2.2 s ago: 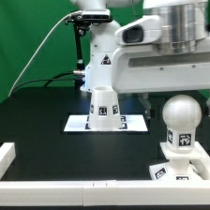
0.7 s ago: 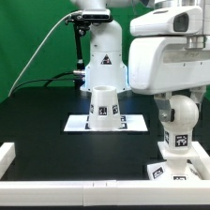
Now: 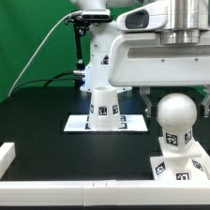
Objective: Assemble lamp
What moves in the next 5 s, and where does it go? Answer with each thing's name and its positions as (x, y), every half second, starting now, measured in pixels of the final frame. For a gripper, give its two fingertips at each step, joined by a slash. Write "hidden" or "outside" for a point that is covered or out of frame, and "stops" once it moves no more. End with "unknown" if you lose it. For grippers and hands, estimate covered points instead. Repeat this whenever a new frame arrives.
white lamp bulb: (177, 121) (175, 121) (179, 122) (181, 124) stops
gripper: (158, 117)/(197, 116) (153, 115)/(193, 117) (167, 118)/(193, 124) (176, 119)/(193, 126) (172, 115)/(200, 123) (165, 92)/(193, 96) (157, 87)/(190, 89) (146, 80)/(181, 80) (123, 71)/(150, 71) (123, 73)/(150, 74) (109, 79)/(127, 84)

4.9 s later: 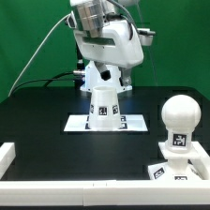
white lamp shade: (105, 109) (105, 109) (105, 109) (105, 109) (104, 109) (106, 105) (119, 84) (122, 73) (136, 62) (153, 57) (170, 54)
gripper: (108, 80)/(125, 84) (109, 79)/(127, 84) (107, 81)/(121, 88) (104, 88)/(118, 95) (107, 95)/(121, 104) (112, 99)/(115, 101) (131, 73)/(132, 73) (133, 58)/(134, 58) (148, 49)/(150, 49) (150, 41)/(151, 40) (177, 30)/(179, 29)

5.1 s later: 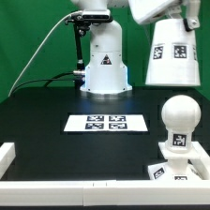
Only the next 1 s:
white lamp bulb: (181, 123) (178, 123) (175, 123)
white lamp base: (177, 166) (174, 166) (171, 165)
white lamp shade: (173, 54) (172, 66) (175, 94)
gripper: (185, 32)/(187, 31) (187, 43)/(189, 42) (191, 73)/(193, 73)

